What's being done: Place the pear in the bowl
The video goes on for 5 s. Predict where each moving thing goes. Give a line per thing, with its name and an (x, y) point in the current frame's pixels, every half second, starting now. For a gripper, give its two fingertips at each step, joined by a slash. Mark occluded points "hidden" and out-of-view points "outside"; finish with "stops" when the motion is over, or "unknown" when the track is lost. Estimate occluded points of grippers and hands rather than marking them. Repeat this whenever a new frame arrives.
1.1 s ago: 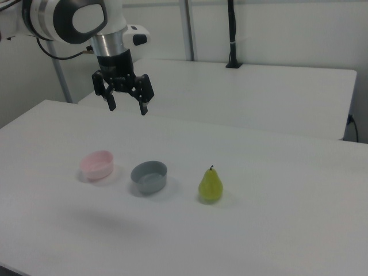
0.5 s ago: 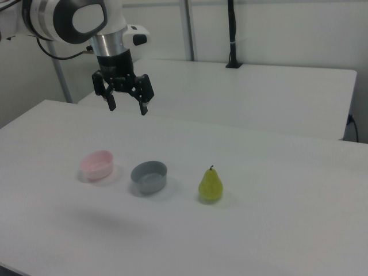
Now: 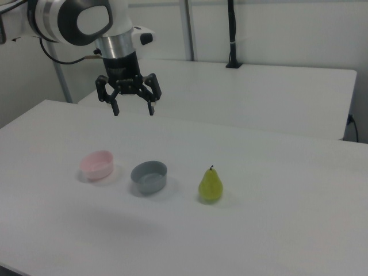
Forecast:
green pear: (210, 186) (210, 186) (210, 186) (211, 183) (212, 181) (208, 175) (177, 149) (147, 122) (119, 103) (103, 108) (101, 116)
gripper: (151, 114)/(119, 115) (187, 122)/(154, 125) (224, 145)/(192, 146) (229, 176)/(201, 174) (226, 190)/(204, 188) (222, 181)/(203, 178) (195, 142)/(175, 140) (155, 117)/(135, 115) (128, 107)/(107, 104) (114, 113)/(94, 110) (111, 116)/(90, 116)

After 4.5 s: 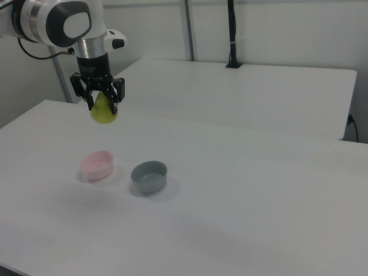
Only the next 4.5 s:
green pear: (103, 108) (101, 116) (98, 126) (96, 143) (96, 153) (97, 157) (98, 160) stops
gripper: (114, 113)/(94, 110) (111, 116)/(91, 116) (107, 129)/(88, 129) (104, 144)/(86, 144) (105, 157)/(87, 157) (105, 159)/(87, 159) (106, 150)/(82, 149) (107, 121)/(81, 117) (115, 112)/(88, 105) (138, 110)/(109, 106)

